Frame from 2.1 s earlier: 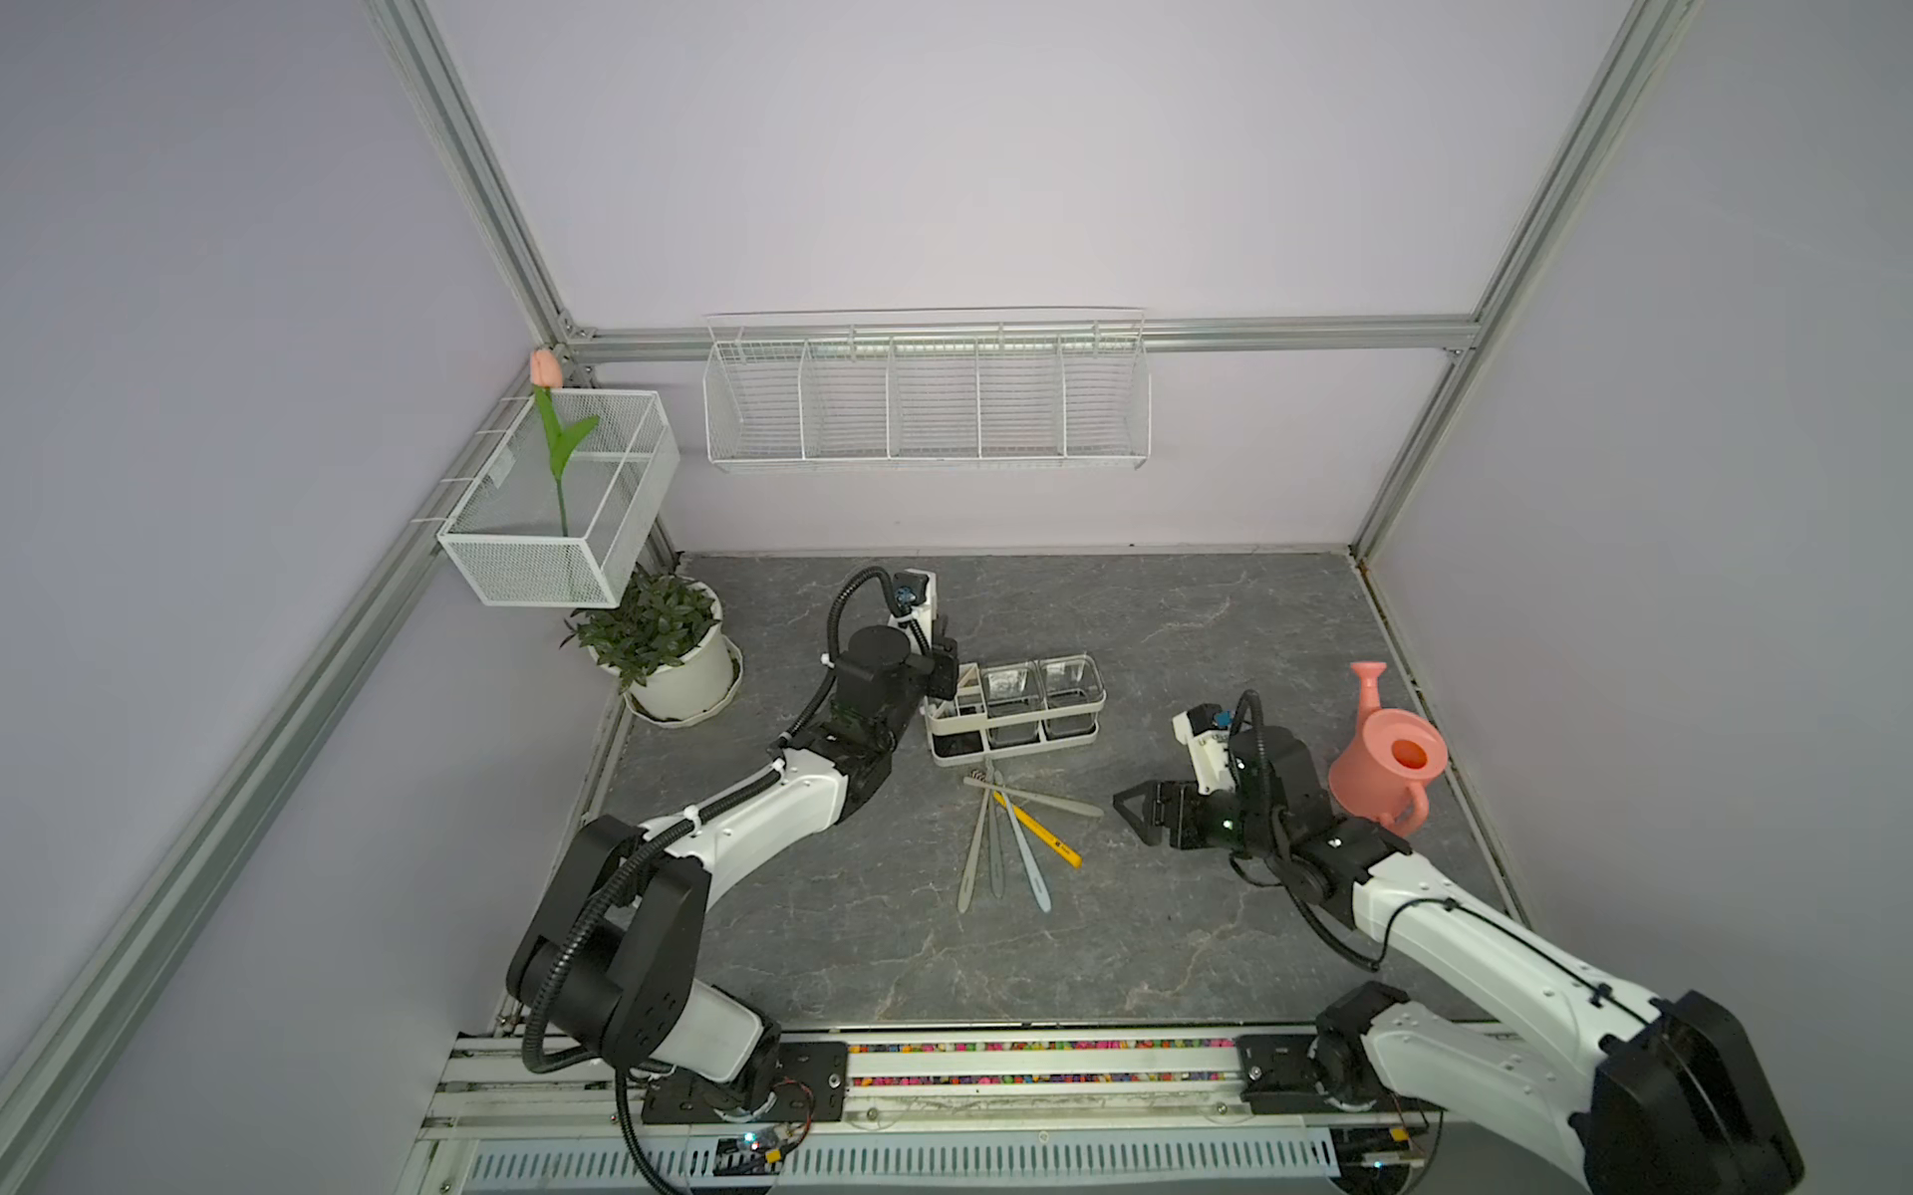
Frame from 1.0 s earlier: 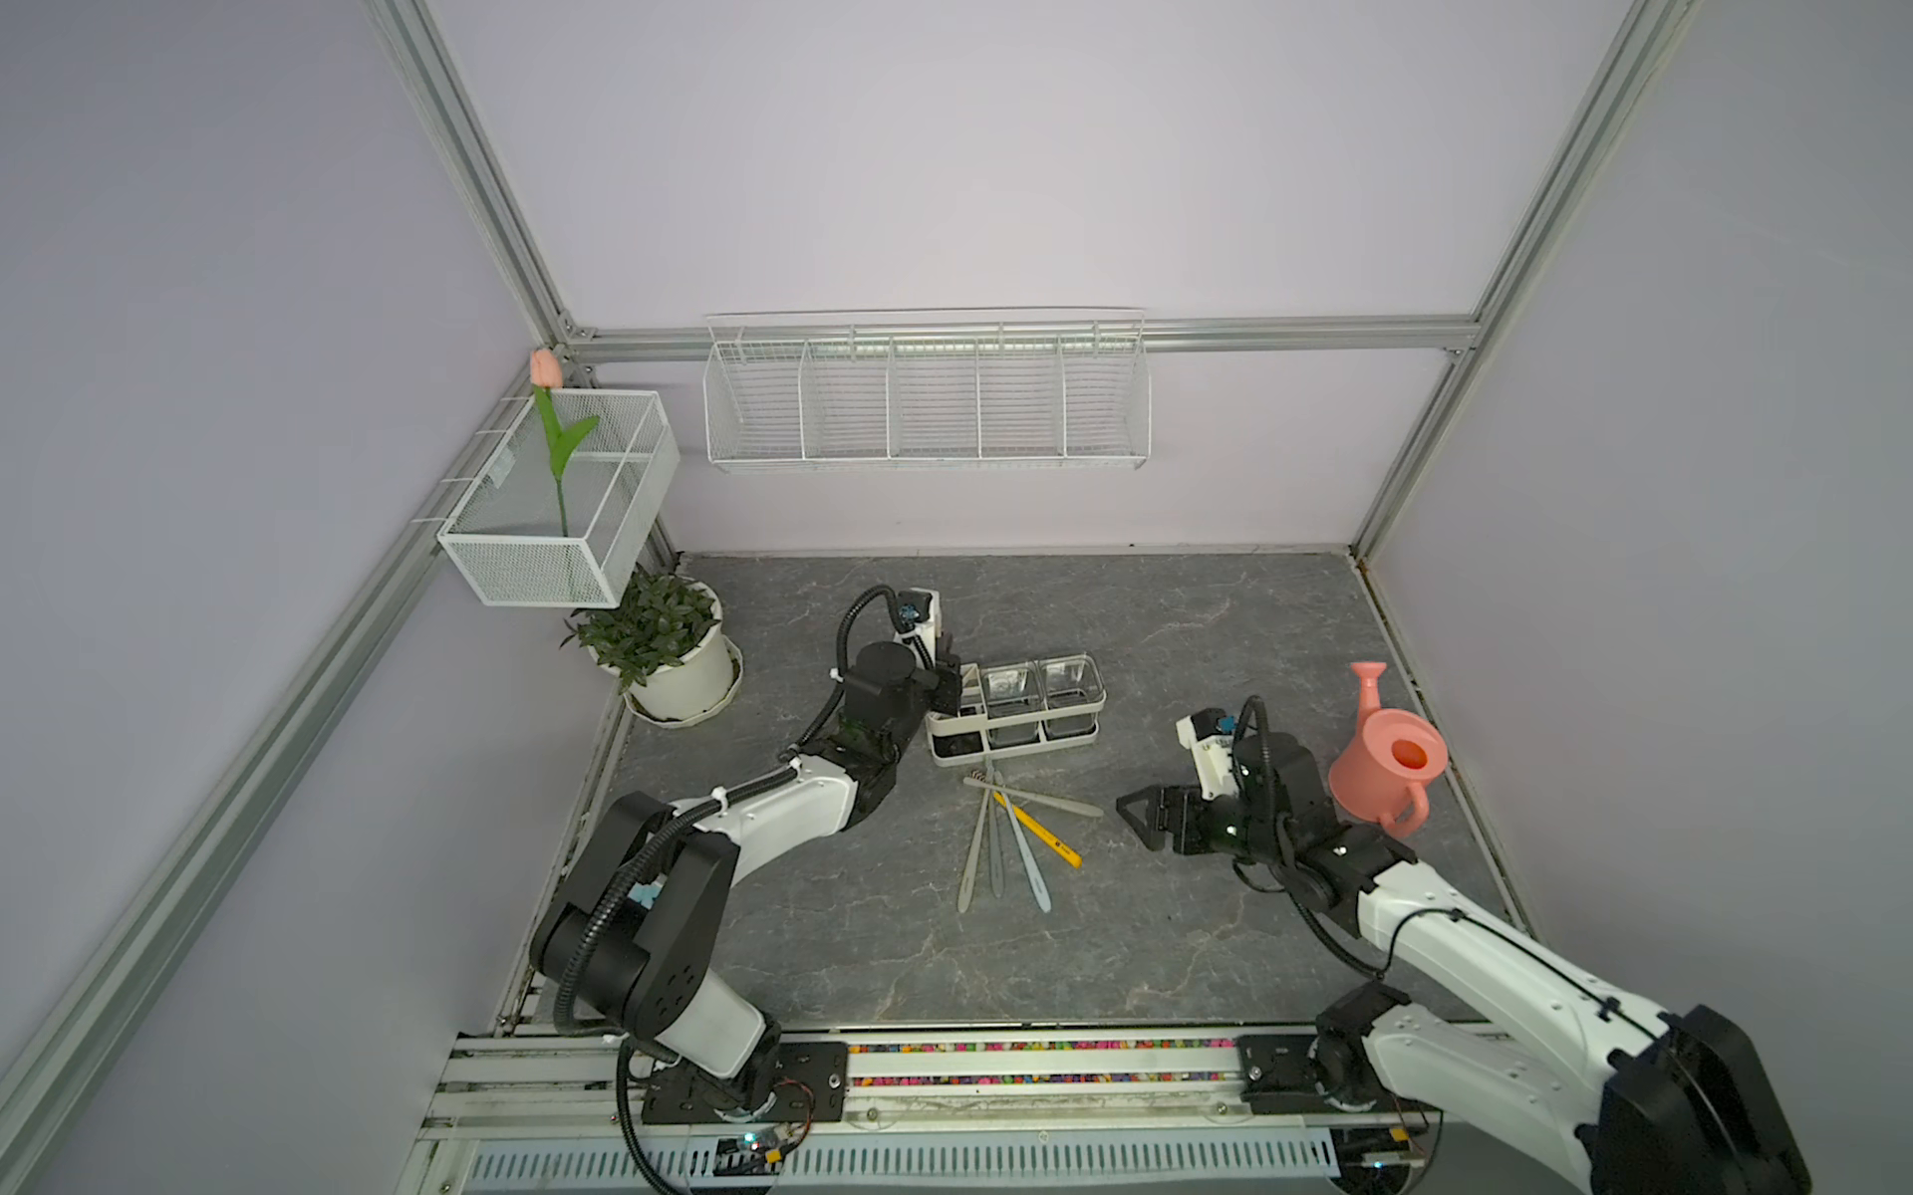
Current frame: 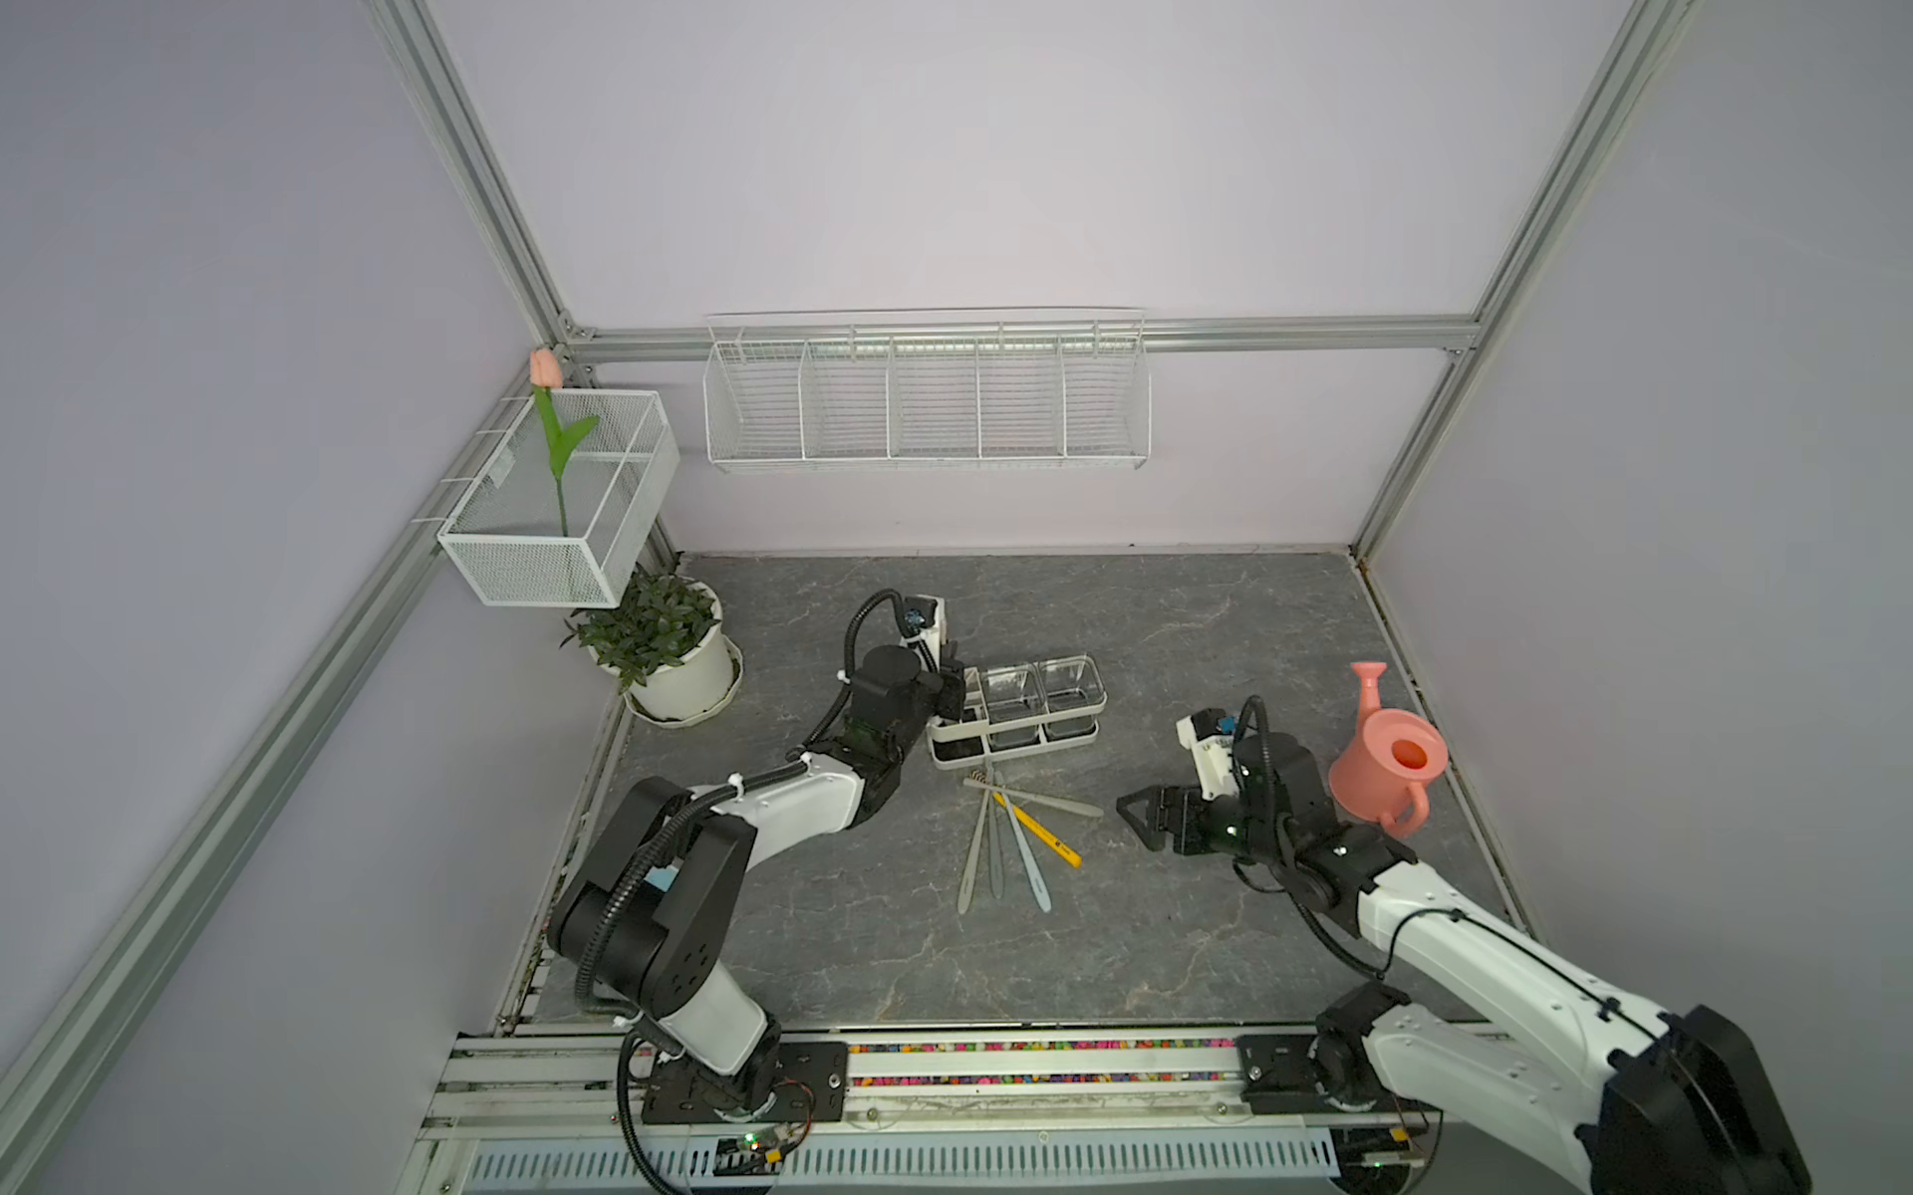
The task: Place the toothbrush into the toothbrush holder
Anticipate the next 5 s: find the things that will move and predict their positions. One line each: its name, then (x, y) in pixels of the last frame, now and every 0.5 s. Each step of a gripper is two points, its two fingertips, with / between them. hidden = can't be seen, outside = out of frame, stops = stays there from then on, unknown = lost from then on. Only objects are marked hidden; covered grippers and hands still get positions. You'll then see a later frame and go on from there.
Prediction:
robot's left gripper: (950, 645)/(955, 646) (953, 642)/(957, 644) (954, 643)/(958, 645) (947, 639)/(967, 645) (944, 635)/(972, 644) (942, 610)/(974, 619) (904, 557)/(946, 565) (878, 570)/(922, 577) (847, 631)/(891, 633) (873, 716)/(913, 723) (864, 724)/(905, 729)
robot's right gripper: (1119, 804)/(1168, 802) (1118, 805)/(1168, 802) (1118, 809)/(1168, 805) (1115, 807)/(1166, 803) (1117, 809)/(1167, 805) (1116, 809)/(1166, 804) (1113, 814)/(1163, 808) (1113, 815)/(1163, 808) (1073, 815)/(1125, 790) (1049, 839)/(1103, 807) (1021, 864)/(1071, 835)

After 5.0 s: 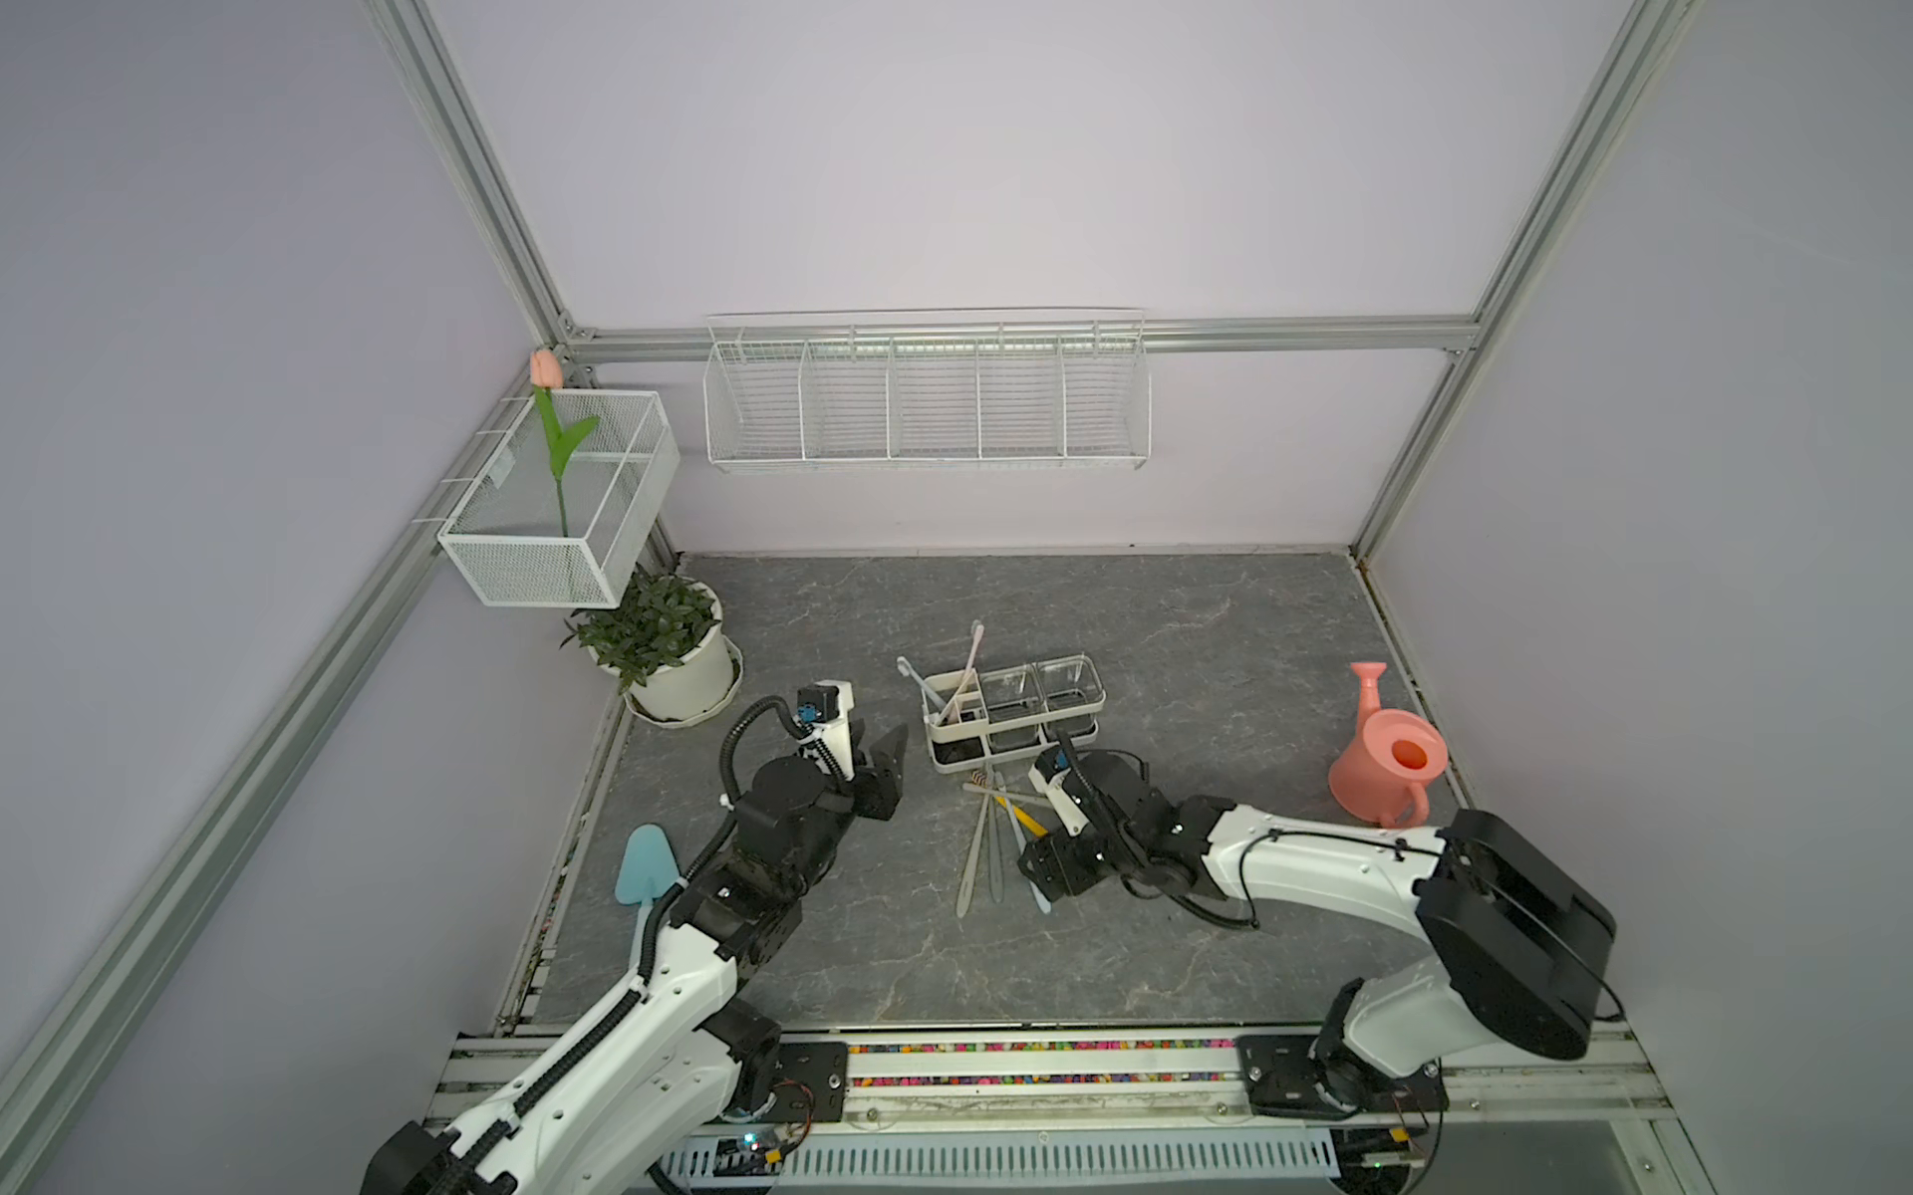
robot's right gripper: (1021, 865)/(1069, 837) (1009, 823)/(1044, 799) (1034, 815)/(1062, 788) (1041, 816)/(1068, 789) (1041, 815)/(1066, 791) (1043, 815)/(1062, 796) (1046, 814)/(1059, 800) stops

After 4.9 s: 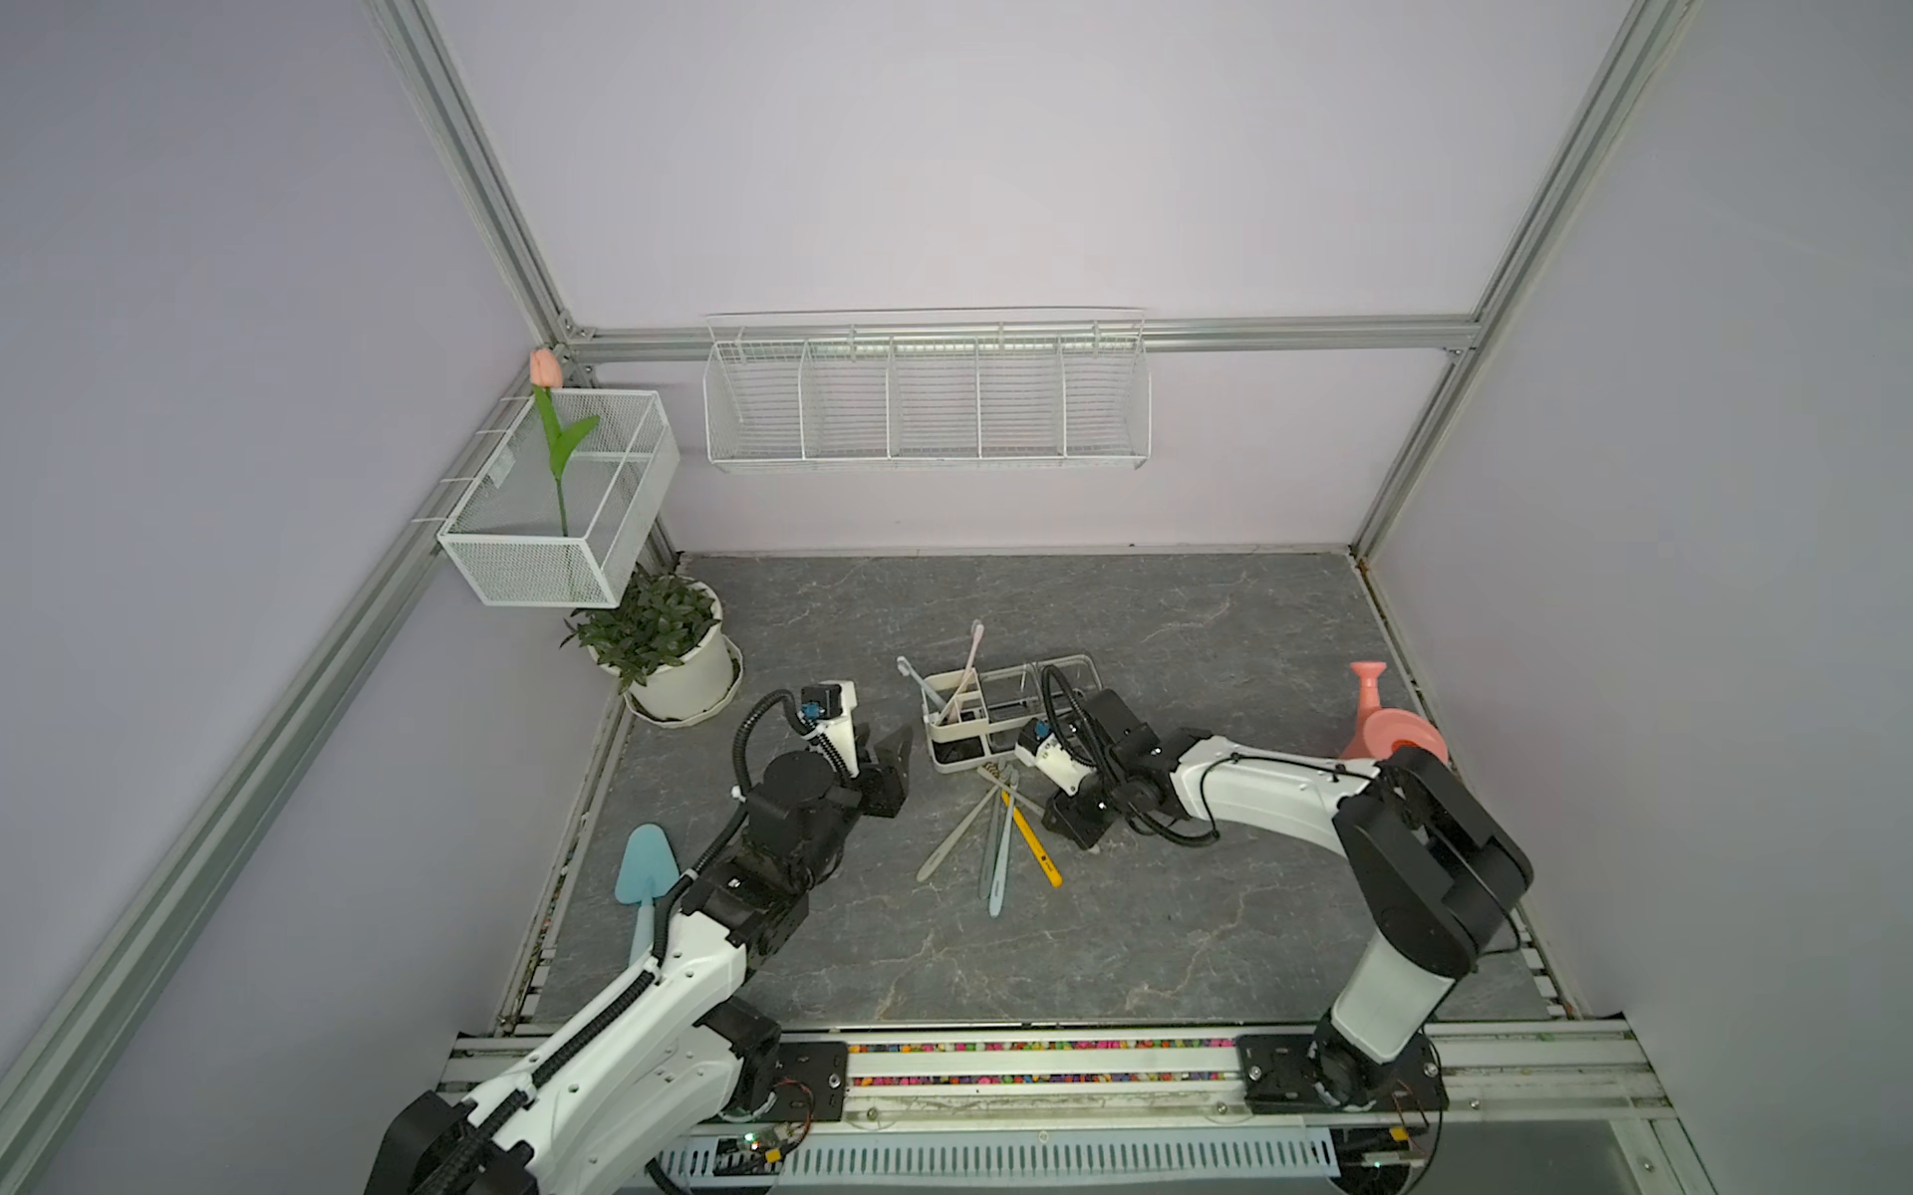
grey-green toothbrush: (1037, 807) (1037, 804) (1034, 795) (1020, 767) (1025, 741) (1022, 738) (1022, 738) (1018, 726) (1013, 727) (1008, 734) (1001, 738)
robot's left gripper: (869, 728)/(909, 730) (869, 728)/(910, 730) (869, 728)/(910, 730) (924, 722)/(960, 727) (965, 714)/(997, 720) (984, 709)/(1016, 713) (1004, 698)/(1027, 698) (1024, 689)/(1029, 689) (1031, 684)/(1034, 684) (1021, 684)/(1026, 685) (1007, 669)/(1011, 671)
robot's right gripper: (1046, 825)/(1056, 814) (1049, 822)/(1052, 818) (1047, 819)/(1051, 815) (1042, 802)/(1046, 797) (1043, 782)/(1048, 777) (1038, 776)/(1044, 772) (1034, 775)/(1039, 771) (1026, 767)/(1031, 763) (1015, 771)/(1033, 756) (1031, 777)/(1066, 750) (1055, 786)/(1095, 753)

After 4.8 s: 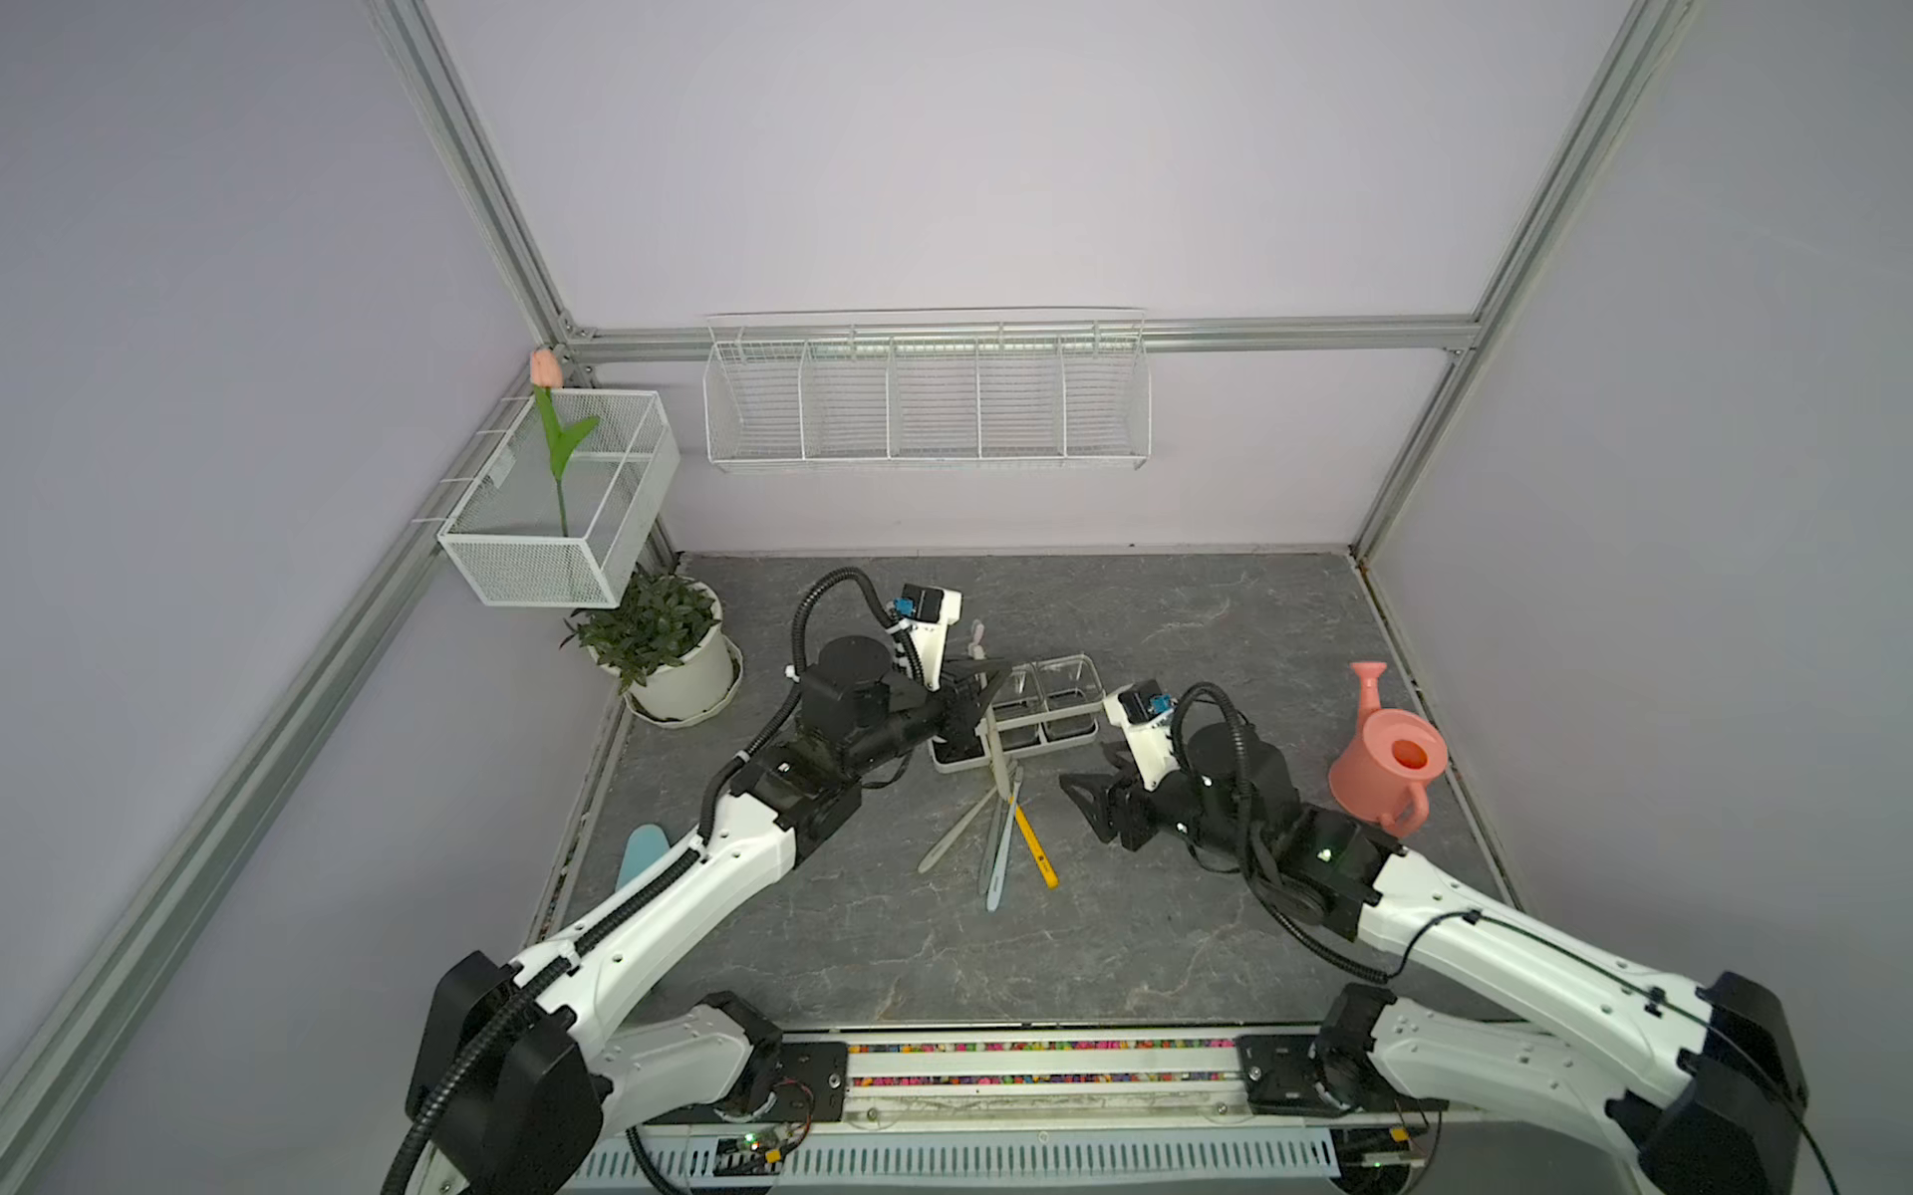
grey-green toothbrush: (998, 747) (1007, 720) (1013, 723) (1017, 719) (1018, 719) (1016, 723) (1014, 725) (1011, 736) (995, 723) (981, 700) (973, 679)
robot's left gripper: (1004, 665)/(1009, 667) (1028, 678)/(1032, 679) (1043, 692)/(1046, 694) (1015, 675)/(1036, 690) (1012, 681)/(1028, 692) (1026, 691)/(1033, 696) (1028, 693)/(1031, 695) (1021, 686)/(1024, 688) (999, 657)/(1003, 659) (985, 643)/(989, 644) (974, 616)/(979, 618)
robot's right gripper: (1061, 779)/(1102, 750) (1008, 780)/(1038, 740) (996, 755)/(999, 750) (995, 745)/(999, 740) (998, 747)/(1001, 741) (994, 755)/(998, 749) (995, 760)/(1007, 745) (1017, 785)/(1056, 740) (1089, 774)/(1148, 740) (1107, 789)/(1170, 764) (1109, 805)/(1168, 786)

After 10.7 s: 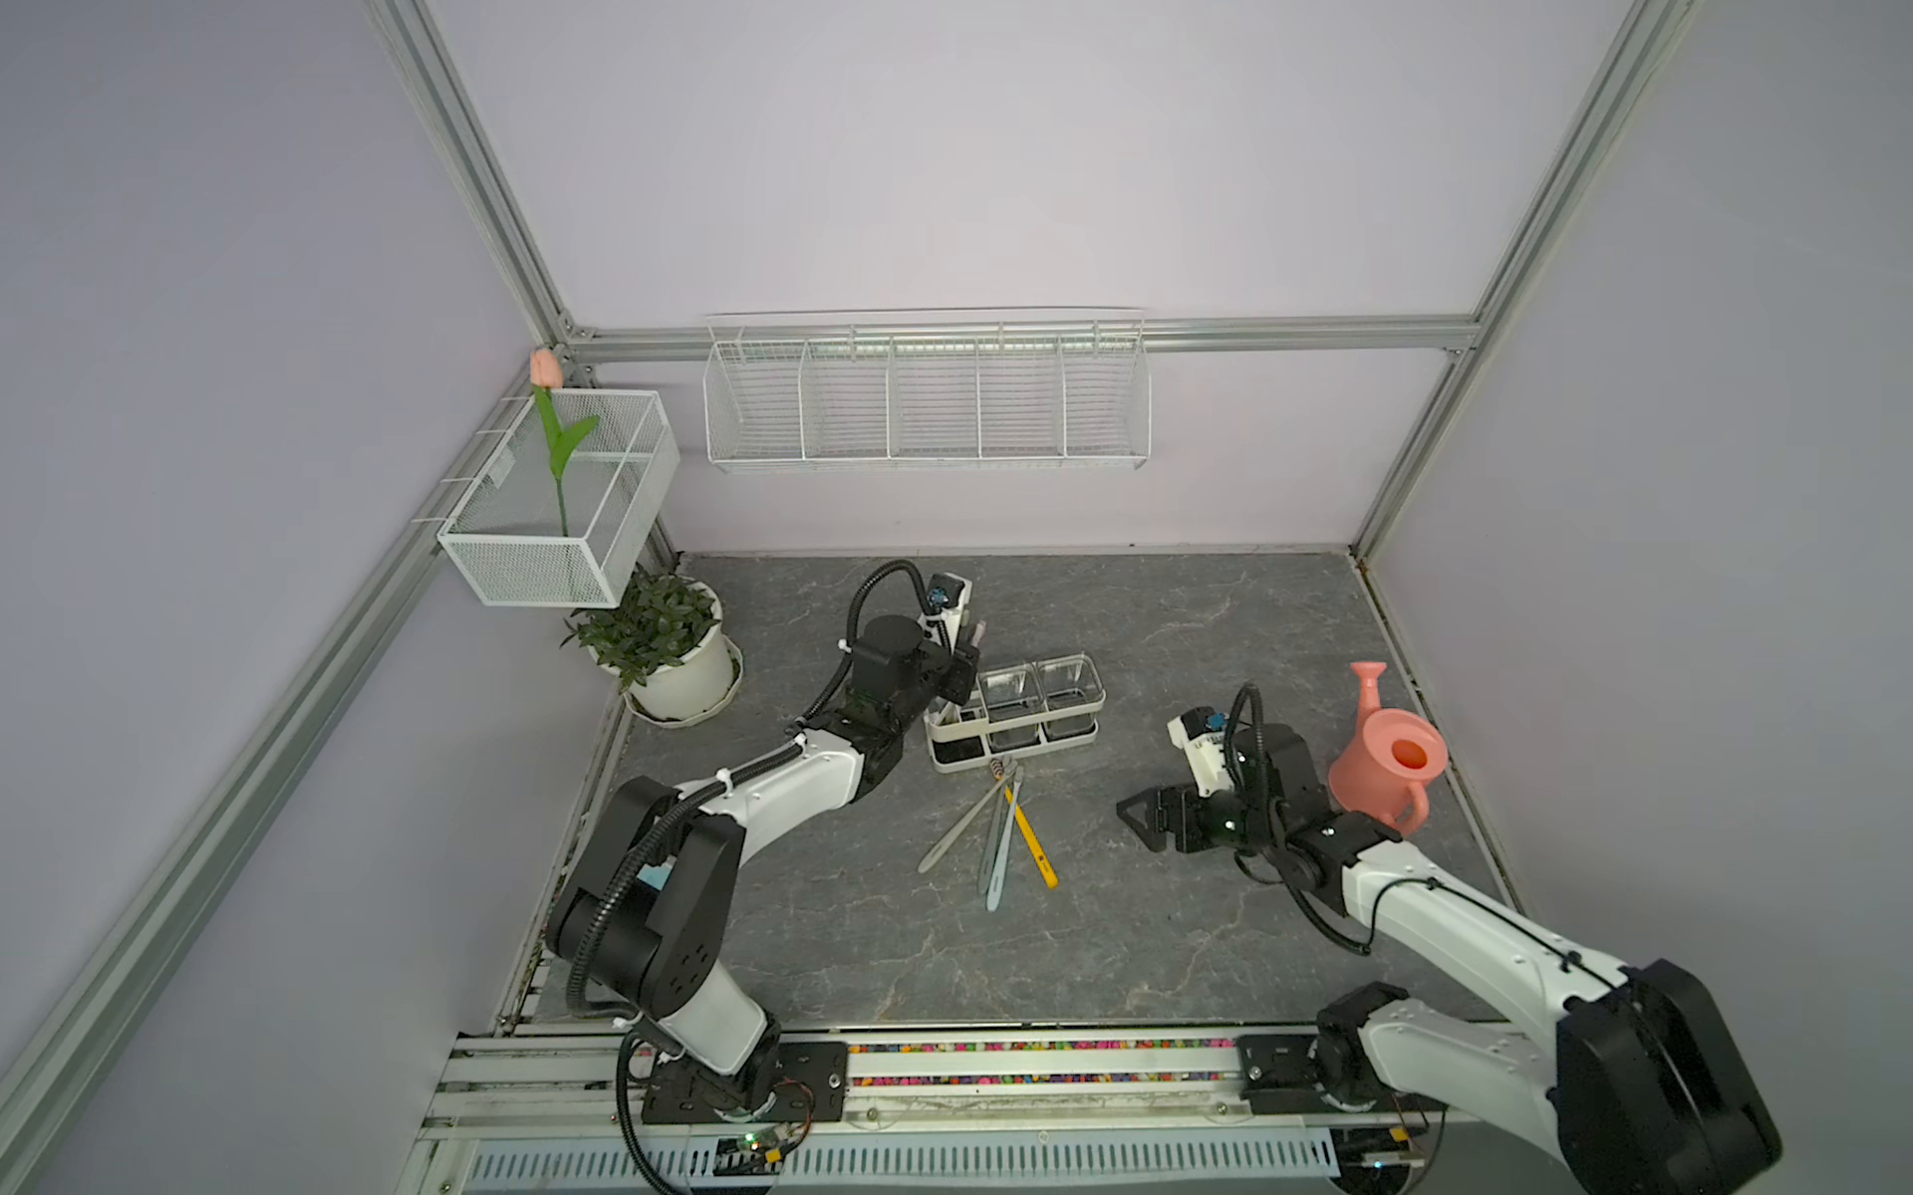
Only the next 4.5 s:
robot's left gripper: (970, 627)/(973, 628) (969, 627)/(973, 629) (968, 639)/(971, 641) (968, 638)/(971, 639) (962, 637)/(972, 642) (957, 634)/(976, 643) (950, 629)/(974, 640) (934, 615)/(964, 626) (879, 672)/(915, 676) (832, 714)/(871, 715)
robot's right gripper: (1118, 809)/(1168, 800) (1119, 808)/(1169, 800) (1122, 808)/(1172, 801) (1124, 807)/(1174, 799) (1126, 808)/(1176, 800) (1126, 808)/(1176, 799) (1128, 806)/(1177, 797) (1134, 800)/(1186, 791) (1125, 797)/(1181, 792) (1033, 830)/(1070, 820)

